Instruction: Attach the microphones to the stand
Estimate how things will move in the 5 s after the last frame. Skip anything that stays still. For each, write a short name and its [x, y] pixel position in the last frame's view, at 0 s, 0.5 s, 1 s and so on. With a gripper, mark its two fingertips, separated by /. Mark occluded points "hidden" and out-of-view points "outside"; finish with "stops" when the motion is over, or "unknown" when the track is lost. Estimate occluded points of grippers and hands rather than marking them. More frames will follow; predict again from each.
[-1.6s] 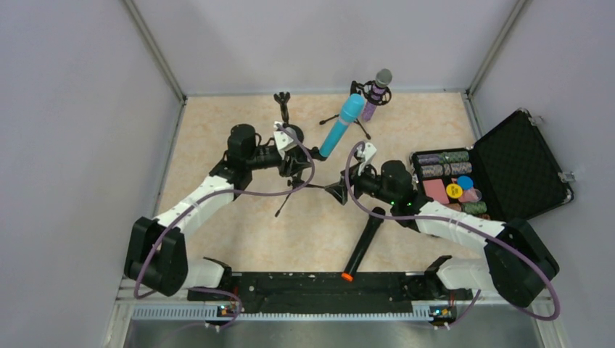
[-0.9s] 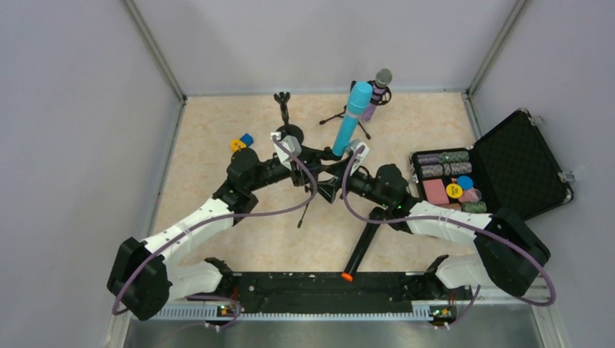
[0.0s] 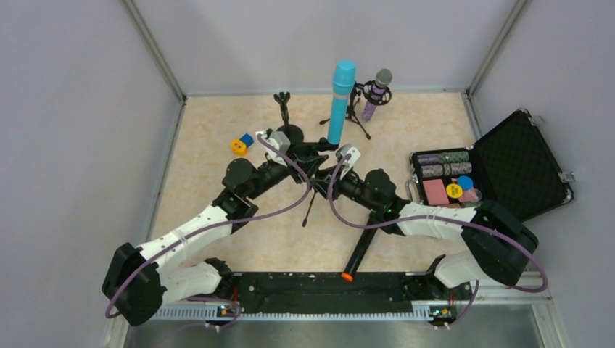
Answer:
blue microphone: [340, 100] [323, 88] [313, 83] [319, 87] [318, 90] [309, 88] [303, 88] [301, 90] [294, 87] [304, 79] [321, 80]
black tripod microphone stand: [320, 178] [318, 175] [316, 173] [312, 175] [309, 177] [308, 176] [306, 175] [305, 176] [304, 176] [308, 174] [301, 175]
robot's left gripper: [320, 144]/[328, 154] [311, 140]/[321, 147] [304, 135]/[315, 141] [304, 136]/[315, 145] [302, 140]/[312, 150] [295, 138]/[305, 147] [290, 137]/[301, 146] [289, 139]/[300, 147] [285, 136]/[296, 144] [292, 129]/[302, 138] [299, 126]/[308, 135]
robot's right gripper: [309, 177]/[314, 172] [312, 173]/[318, 168] [314, 176]/[320, 172] [309, 177]/[314, 172] [304, 180]/[309, 175] [305, 179]/[310, 174] [304, 178]/[309, 173] [303, 179]/[308, 174] [303, 180]/[308, 175] [304, 182]/[315, 172] [311, 181]/[328, 165]

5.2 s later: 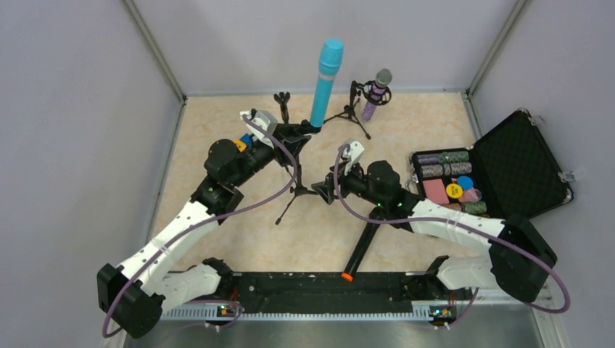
blue microphone: [326, 81] [291, 69] [259, 64] [232, 68] [204, 72] [197, 79] [193, 82] stops
black tripod microphone stand: [300, 175] [285, 167] [267, 163] [245, 166] [222, 170] [219, 172] stops
robot's left gripper: [300, 125]/[309, 134] [284, 112]/[295, 118] [244, 113]/[256, 116] [205, 115]/[218, 115] [201, 122]/[214, 122] [198, 129]/[212, 129] [197, 135]/[216, 133] [191, 140]/[221, 137] [190, 136]/[224, 138] [238, 135]/[263, 155] [273, 146]/[292, 163]
robot's right gripper: [313, 184]/[330, 168] [320, 186]/[336, 171] [321, 186]/[338, 171] [321, 187]/[338, 172] [321, 187]/[338, 172] [321, 189]/[338, 174] [321, 189]/[337, 174] [321, 188]/[337, 174] [319, 191]/[335, 177] [319, 192]/[334, 178] [324, 189]/[341, 180]

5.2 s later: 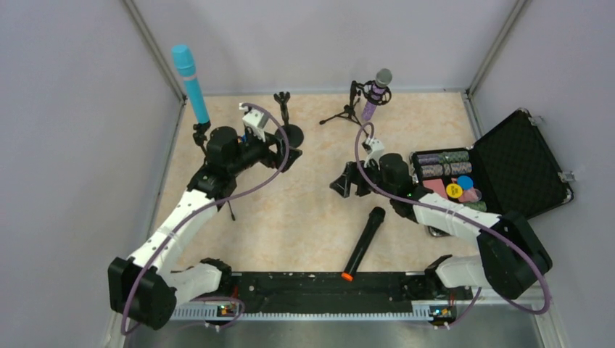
black round-base microphone stand: [287, 126] [287, 126] [287, 126] [292, 139] [299, 157] [303, 165] stops
robot's left gripper: [279, 139]/[300, 150] [269, 113]/[296, 113] [280, 112]/[294, 112] [285, 120]/[288, 121] [289, 143]/[292, 144] [294, 151]/[310, 155] [293, 142]/[322, 150] [266, 135]/[297, 136] [255, 145]/[285, 142] [256, 150]/[286, 147] [267, 154]/[296, 153]
robot's right gripper: [331, 184]/[350, 179] [340, 182]/[359, 179] [341, 182]/[361, 180] [341, 183]/[360, 181] [340, 182]/[358, 180] [340, 180]/[358, 177] [341, 175]/[359, 171] [315, 166]/[337, 156] [296, 163]/[320, 151] [309, 158]/[333, 149] [325, 154]/[349, 149]

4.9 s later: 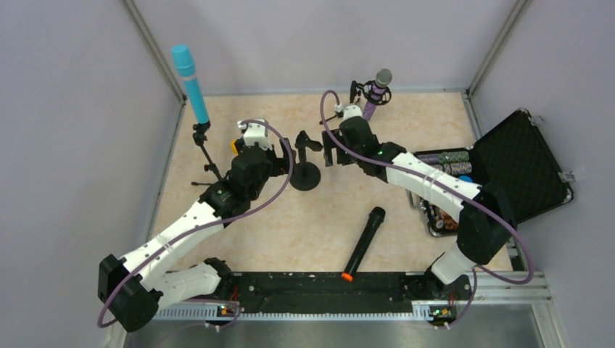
robot's right gripper: [325, 155]/[348, 150] [322, 164]/[343, 159] [320, 154]/[329, 156] [310, 142]/[316, 152] [304, 142]/[308, 152] [302, 144]/[304, 149] [301, 143]/[304, 147] [303, 141]/[307, 145] [304, 142]/[308, 145] [304, 140]/[318, 145] [314, 135]/[330, 139]

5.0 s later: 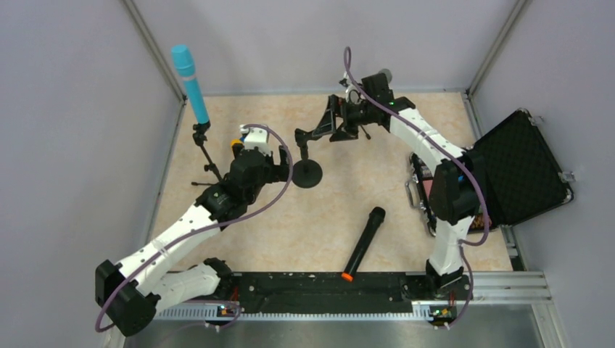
black microphone with orange end: [364, 243] [364, 243] [364, 243] [364, 243] [364, 243] [363, 242] [365, 238] [355, 219] [335, 187] [335, 182] [334, 177]
robot's left gripper: [259, 159]/[289, 160] [266, 165]/[294, 166] [288, 194]/[312, 194] [332, 225]/[358, 233] [346, 250]/[368, 267] [347, 252]/[357, 260] [350, 250]/[359, 256] [345, 233]/[354, 235] [331, 206]/[338, 208] [330, 192]/[335, 195] [334, 193]/[338, 197]
robot's right gripper: [313, 136]/[329, 140] [327, 137]/[346, 138] [349, 165]/[369, 167] [362, 176]/[379, 183] [377, 174]/[400, 179] [379, 175]/[403, 180] [378, 175]/[402, 180] [375, 169]/[398, 173] [365, 166]/[379, 168] [346, 168]/[350, 165] [332, 164]/[332, 163]

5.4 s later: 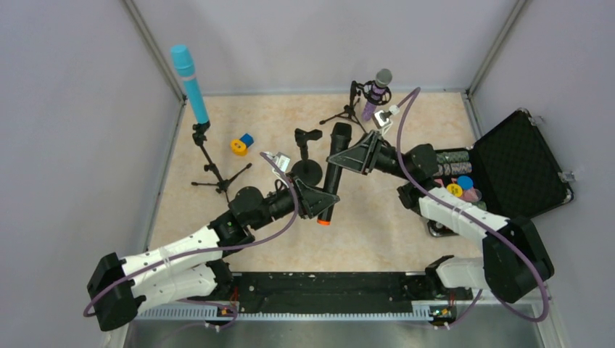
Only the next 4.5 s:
black round-base microphone stand: [307, 161] [307, 161] [307, 161] [307, 161] [307, 161] [307, 161] [308, 166] [310, 173] [315, 188] [318, 199]
black microphone with orange end: [333, 173] [333, 177] [339, 180] [345, 181] [348, 181] [348, 183] [349, 179] [350, 173] [357, 167] [363, 163]
robot's left gripper: [334, 193]/[339, 196] [330, 191]/[340, 196] [306, 176]/[325, 178] [281, 126]/[309, 131] [282, 118]/[304, 131] [295, 121]/[312, 140] [304, 131]/[313, 144] [306, 139]/[312, 149] [319, 169]/[325, 181] [314, 169]/[328, 189]
robot's right gripper: [328, 158]/[326, 158] [326, 160]/[325, 160] [330, 167]/[333, 167] [340, 165]/[344, 164] [342, 168]/[346, 167] [340, 171]/[344, 170] [341, 169]/[346, 168] [343, 162]/[347, 161] [351, 149]/[356, 147] [355, 151]/[362, 148]

